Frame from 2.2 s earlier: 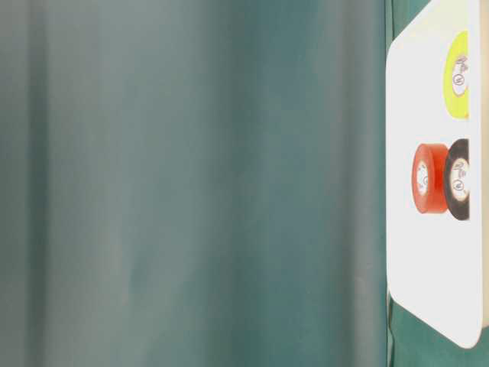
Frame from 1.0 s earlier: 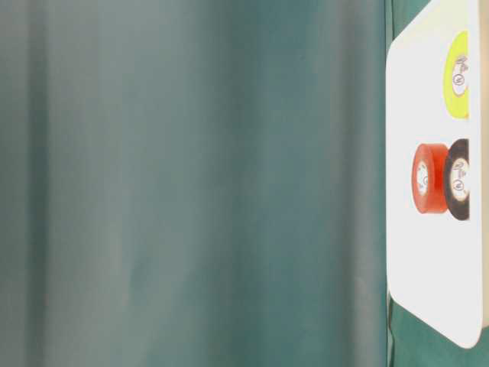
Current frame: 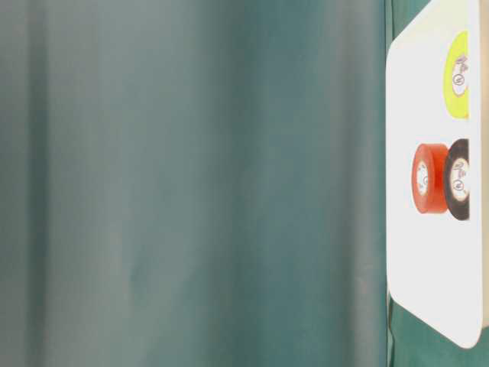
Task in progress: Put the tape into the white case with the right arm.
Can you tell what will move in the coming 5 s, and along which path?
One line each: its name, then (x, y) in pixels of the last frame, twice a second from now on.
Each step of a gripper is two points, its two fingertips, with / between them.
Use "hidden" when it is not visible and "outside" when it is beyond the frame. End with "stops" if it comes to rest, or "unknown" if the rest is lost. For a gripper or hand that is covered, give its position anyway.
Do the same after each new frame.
teal tape roll: hidden hidden hidden hidden hidden hidden (471, 19) (413, 62) (393, 78) (403, 86) (416, 95)
black robot gripper: outside outside outside outside outside outside (474, 11)/(455, 32) (408, 65)/(389, 70) (386, 81)/(368, 80) outside outside

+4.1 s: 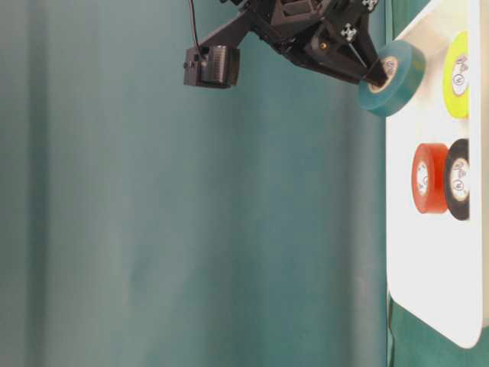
teal tape roll: (392, 79) (405, 88) (418, 97) (431, 106) stops
black robot gripper: (384, 83)/(367, 80) outside outside outside outside outside outside outside outside outside (479, 181)/(473, 184)

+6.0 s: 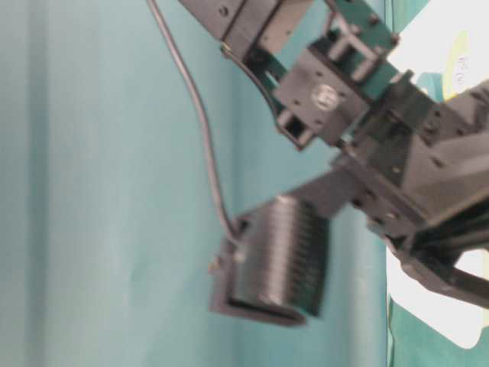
blue tape roll: hidden hidden hidden hidden hidden hidden (478, 340) (391, 280) (375, 264) (438, 250) (445, 249)
black robot gripper: outside outside outside outside outside outside (487, 348)/(483, 338) (418, 293)/(389, 286) (398, 277)/(372, 269) (408, 277)/(378, 265) (425, 215)/(386, 211)

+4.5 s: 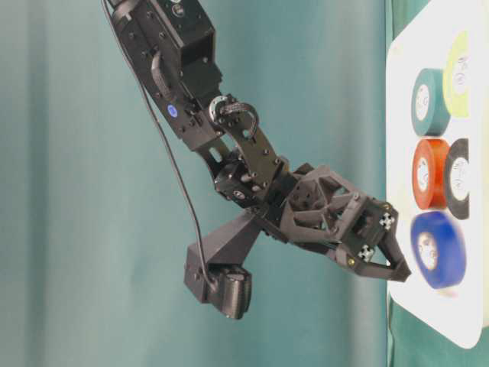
black robot gripper: (408, 277)/(378, 265) (425, 216)/(387, 212) (408, 101)/(370, 107) (390, 7)/(357, 21) outside outside outside outside outside (487, 40)/(487, 44) outside

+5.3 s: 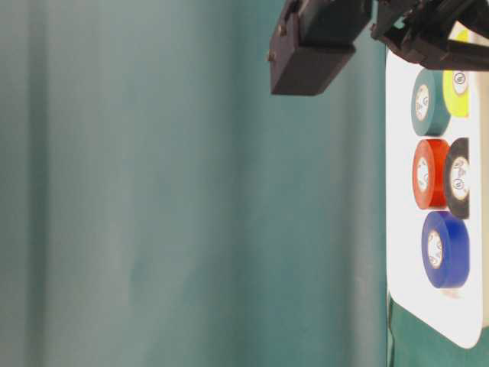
white tape roll: hidden hidden (485, 82) (472, 83) (467, 134) (462, 228) (423, 247) (384, 246) (411, 260) (456, 265) (456, 265)
black robot gripper: outside outside outside (487, 48)/(475, 71) (487, 108)/(468, 121) (487, 211)/(465, 216) (458, 242)/(423, 239) (421, 248)/(382, 241) (425, 258)/(382, 252) (436, 224)/(387, 222) (429, 131)/(383, 140)

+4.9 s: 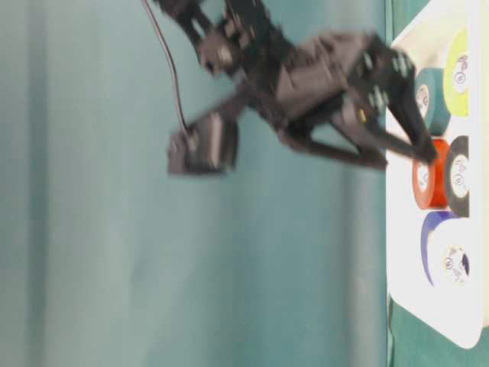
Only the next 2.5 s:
black robot gripper: (434, 159)/(386, 165) (411, 33)/(373, 53) (405, 0)/(369, 2) outside outside outside

